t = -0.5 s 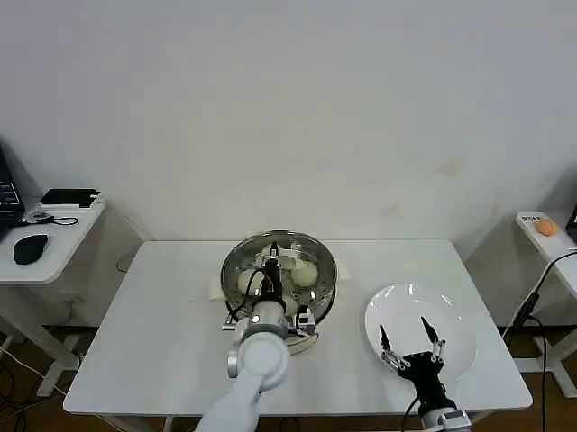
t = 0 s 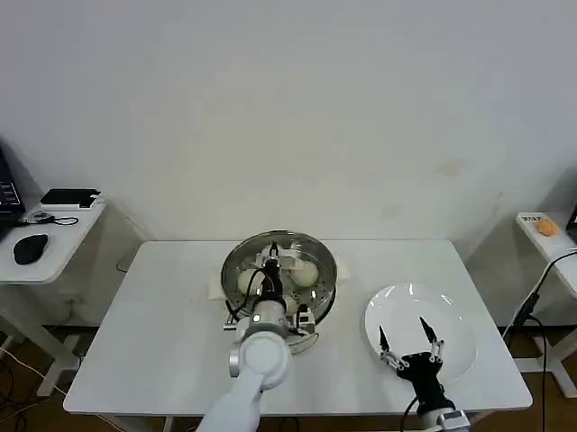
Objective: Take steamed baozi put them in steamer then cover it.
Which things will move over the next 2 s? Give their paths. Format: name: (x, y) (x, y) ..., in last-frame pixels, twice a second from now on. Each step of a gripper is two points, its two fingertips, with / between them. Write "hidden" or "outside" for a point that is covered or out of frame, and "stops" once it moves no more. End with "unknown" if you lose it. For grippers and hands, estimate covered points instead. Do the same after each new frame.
robot's left gripper: (282, 246)/(282, 247) (279, 238)/(282, 261) (268, 240)/(275, 264) (212, 255)/(239, 275) (143, 308)/(180, 312)
robot's right gripper: (384, 322)/(418, 315) (381, 324)/(415, 316) (376, 328)/(410, 320) (383, 332)/(417, 325) (385, 339)/(420, 331)

